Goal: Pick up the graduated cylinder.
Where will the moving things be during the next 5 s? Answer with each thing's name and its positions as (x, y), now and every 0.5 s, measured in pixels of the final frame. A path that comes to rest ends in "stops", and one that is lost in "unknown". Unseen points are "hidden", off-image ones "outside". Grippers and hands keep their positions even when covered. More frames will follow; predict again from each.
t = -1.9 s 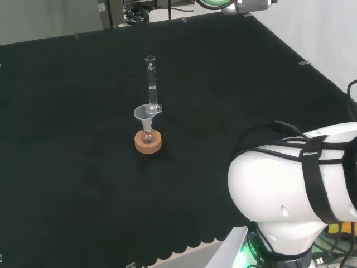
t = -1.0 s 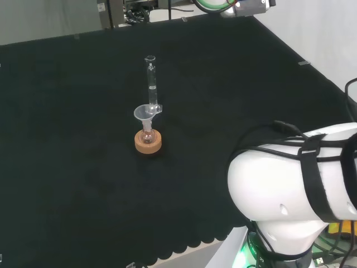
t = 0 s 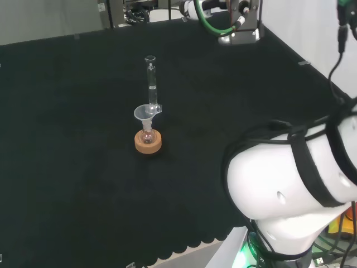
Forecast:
robot's hand: outside (177, 24) outside (170, 2) (158, 57) (156, 69) (153, 73) (150, 75) (151, 81) (150, 83) (146, 84)

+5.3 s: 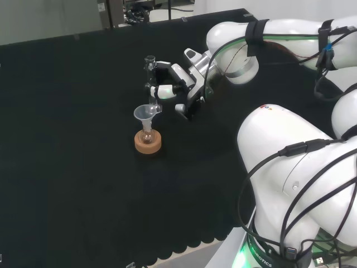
clear glass graduated cylinder: (152, 85) (152, 85) (152, 85) (152, 85) (153, 85) (156, 82) (158, 79) (160, 74) (162, 69) (166, 66) (174, 69)
robot's hand: (145, 85) (143, 83) (142, 85) (144, 86) (145, 85) (147, 85) (149, 85) (151, 80) (152, 75) (158, 72) (167, 77)

